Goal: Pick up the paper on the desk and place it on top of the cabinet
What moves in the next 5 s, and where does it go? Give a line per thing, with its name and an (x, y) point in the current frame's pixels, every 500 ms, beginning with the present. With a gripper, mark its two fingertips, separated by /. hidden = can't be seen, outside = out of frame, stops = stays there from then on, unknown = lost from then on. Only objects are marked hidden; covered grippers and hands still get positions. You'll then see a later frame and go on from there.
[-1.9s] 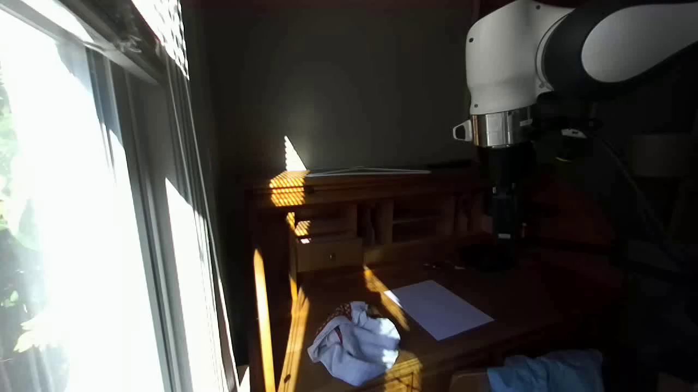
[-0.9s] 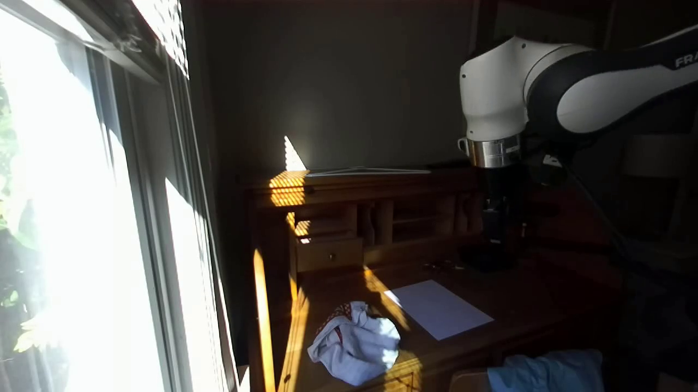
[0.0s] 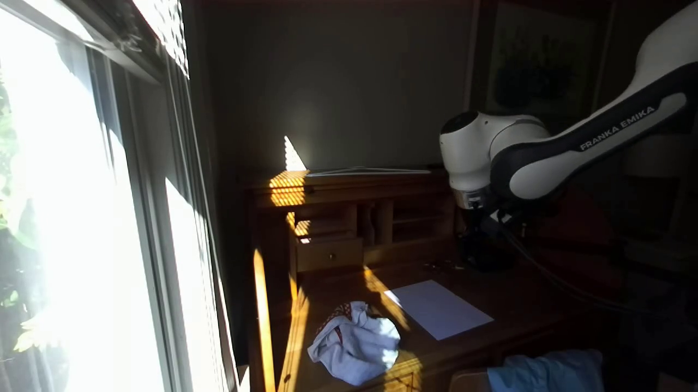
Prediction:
gripper: (501, 240)/(475, 260) (489, 256)/(463, 275) (490, 260)/(463, 279) (479, 283)/(453, 299) (466, 297)/(439, 310) (460, 305)/(432, 316) (461, 306)/(433, 318) (457, 307)/(429, 317) (458, 317)/(429, 324) (462, 324)/(433, 332) (459, 327)/(430, 334)

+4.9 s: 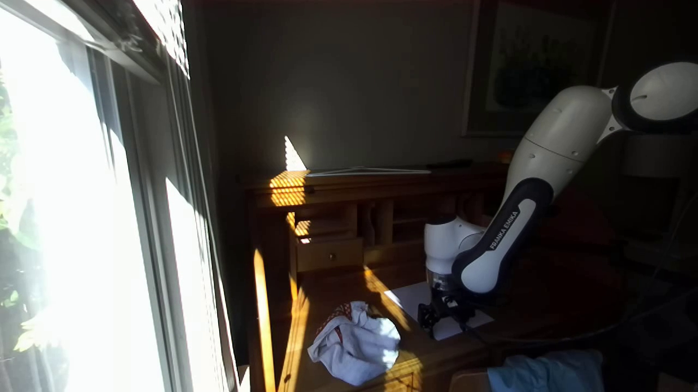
white paper sheet: (438, 308) (438, 308) (438, 308) (438, 308) (438, 308) (435, 307) (432, 306) (431, 306) (436, 305) (435, 299) (433, 293)
gripper: (461, 327)/(431, 334) (457, 327)/(428, 333) (457, 327)/(429, 333) (449, 329)/(430, 334) (450, 330)/(430, 334) (447, 332)/(432, 335) (444, 333)/(433, 335) (439, 334)/(436, 335) (446, 331)/(442, 332) (448, 322)/(445, 323) (451, 316)/(447, 317)

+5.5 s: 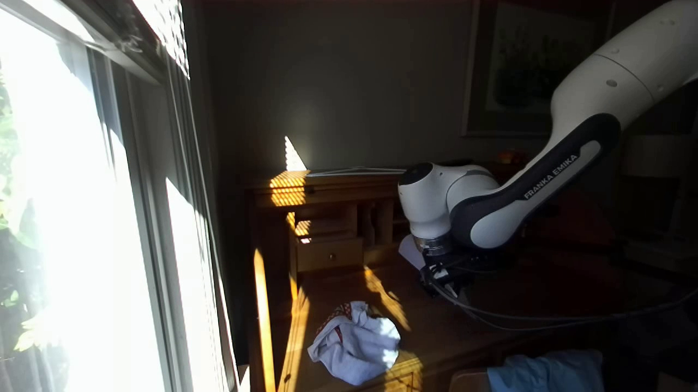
white paper sheet: (438, 274) (448, 257) (454, 242) hidden hidden hidden hidden (380, 157) (372, 152) (369, 147) (368, 144)
gripper: (454, 295)/(450, 297) (463, 282)/(459, 283) (469, 266)/(465, 267) (468, 258)/(465, 259) (458, 247)/(454, 249) (441, 223)/(438, 225) (426, 198)/(423, 200) (426, 184)/(423, 187) (418, 167)/(417, 170) (418, 165)/(417, 168) (419, 150)/(419, 153)

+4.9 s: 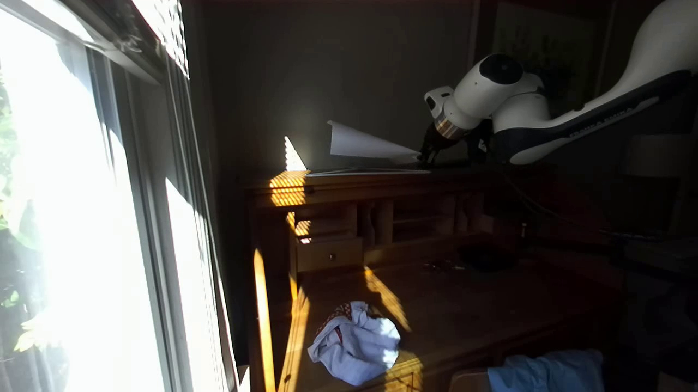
white paper sheet: (369, 145) (368, 142) (374, 154) (376, 158) (376, 162) (379, 168) stops
gripper: (419, 156)/(418, 159) (419, 142)/(419, 145) (421, 150)/(422, 153) (417, 149)/(418, 152) (415, 158)/(415, 161) (412, 155)/(415, 165) (404, 134)/(408, 157) (418, 135)/(418, 160) (436, 147)/(430, 170) (445, 184)/(429, 202) (443, 197)/(424, 213)

